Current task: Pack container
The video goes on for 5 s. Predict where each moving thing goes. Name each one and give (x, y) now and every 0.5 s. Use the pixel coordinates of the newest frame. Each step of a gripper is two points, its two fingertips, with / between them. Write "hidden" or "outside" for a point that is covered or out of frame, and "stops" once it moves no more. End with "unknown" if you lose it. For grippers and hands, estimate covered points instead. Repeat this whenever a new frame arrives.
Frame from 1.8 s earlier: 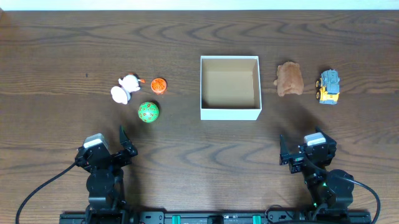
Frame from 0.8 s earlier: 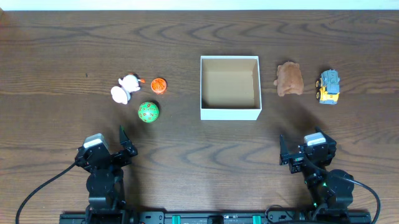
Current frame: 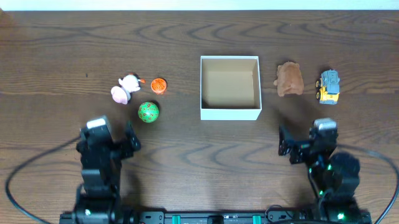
brown plush animal: (289, 79) (289, 79) (289, 79) (289, 79) (291, 78) (278, 63) (246, 56) (238, 77) (241, 79) (243, 81) (243, 82)
robot's left gripper: (95, 130)/(127, 120) (96, 98)/(129, 89) (97, 101)/(129, 91) (99, 103)/(130, 93) (99, 108)/(130, 98) stops
robot's right gripper: (281, 124)/(313, 121) (282, 73)/(315, 69) (279, 63)/(308, 60) (276, 74)/(303, 74) (286, 80)/(289, 80) (282, 43)/(288, 44) (232, 65)/(237, 65) (235, 77)/(241, 77) (231, 76)/(254, 75) (239, 61)/(269, 62) (319, 55)/(351, 63)

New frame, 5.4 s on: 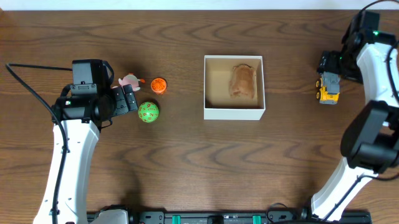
yellow and grey toy truck: (328, 86) (328, 86) (326, 86) (310, 73) (244, 49) (221, 70) (218, 74) stops
robot's left gripper: (99, 108)/(130, 99) (99, 108)/(130, 99) (99, 108)/(130, 99) (99, 108)/(130, 99) (99, 108)/(130, 99) (99, 108)/(130, 99) (99, 108)/(130, 99) (99, 108)/(130, 99) (106, 99)/(135, 89) (114, 95)/(139, 90) (105, 97)/(127, 93)
robot's right gripper: (322, 72)/(352, 79) (320, 80)/(341, 85) (322, 81)/(335, 84) (313, 60)/(328, 62) (233, 51)/(246, 42) (216, 75)/(223, 63) (218, 79)/(220, 66) (216, 72)/(230, 46) (282, 50)/(316, 52) (303, 60)/(333, 73) (303, 60)/(333, 73)

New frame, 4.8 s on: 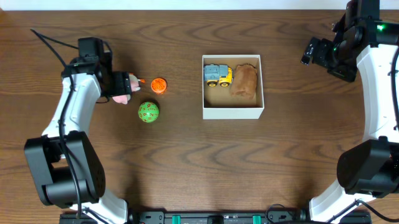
white cardboard box: (233, 86) (233, 86) (233, 86) (233, 86) (233, 86) (233, 90) (234, 95) stops
yellow and grey toy truck: (218, 75) (218, 75) (218, 75) (218, 75) (218, 76) (217, 80) (216, 86) stops
pink and white toy duck: (126, 88) (126, 88) (143, 68) (171, 64) (215, 87) (241, 103) (238, 107) (234, 108) stops
green patterned ball: (148, 112) (148, 112) (148, 112) (148, 112) (148, 112) (148, 112) (148, 112) hidden hidden (148, 111) (179, 76)
robot's left gripper: (100, 92)/(125, 87) (113, 99)/(128, 97) (120, 82)/(122, 82) (191, 73)/(193, 74) (229, 91)/(230, 92) (230, 95)/(236, 103) (220, 77)/(240, 99) (142, 94)/(172, 97) (138, 117)/(160, 114) (145, 116)/(153, 115) (175, 77)/(187, 78)

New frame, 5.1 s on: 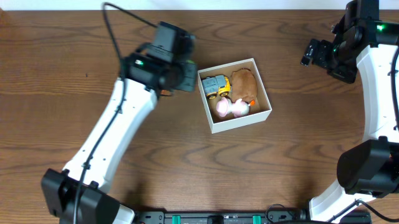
green patterned ball: (184, 70) hidden hidden hidden (216, 116) stops
robot's left gripper: (183, 76)/(195, 78) (216, 97)/(228, 100) (213, 100)/(229, 105) (208, 102)/(231, 109) (214, 86)/(239, 93) (181, 88)/(196, 91) (137, 73)/(165, 69) (148, 83)/(171, 80) (150, 88)/(170, 86) (152, 86)/(167, 86) (147, 78)/(162, 78)

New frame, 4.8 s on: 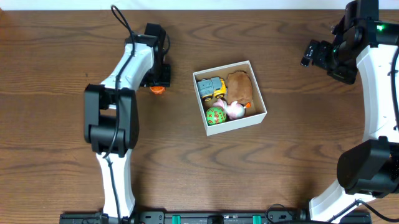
green patterned ball: (216, 116) (216, 116) (216, 116) (216, 116) (215, 115) (215, 115) (211, 112) (207, 110) stops
small round orange toy: (157, 86) (172, 71) (208, 92) (230, 105) (230, 105) (230, 106) (227, 104) (223, 101) stops
robot's left gripper: (150, 85)/(164, 85) (171, 70)/(186, 72) (220, 91)/(234, 97) (214, 93)/(236, 102) (204, 76)/(205, 76) (206, 83)/(206, 84) (197, 70)/(198, 70) (195, 69)/(196, 69) (144, 59)/(167, 63) (87, 82)/(116, 80) (72, 85)/(117, 82)
robot's right gripper: (302, 63)/(332, 76) (302, 63)/(332, 76) (302, 63)/(332, 76) (301, 61)/(332, 73) (295, 62)/(318, 69) (295, 62)/(319, 69) (295, 62)/(319, 69) (294, 61)/(320, 69) (293, 50)/(321, 53) (294, 71)/(332, 56) (292, 87)/(331, 73)

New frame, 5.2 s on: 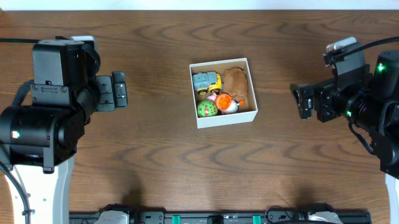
robot's left gripper: (72, 85)/(117, 82) (72, 85)/(117, 82) (72, 85)/(117, 82) (72, 85)/(117, 82) (72, 86)/(116, 82) (72, 86)/(116, 82) (72, 86)/(116, 82) (71, 86)/(116, 82) (46, 82)/(93, 72) (91, 123)/(127, 118) (104, 136)/(136, 132)
robot's right gripper: (291, 86)/(331, 73) (292, 86)/(332, 73) (306, 86)/(350, 74) (288, 125)/(324, 116) (279, 134)/(311, 128) stops

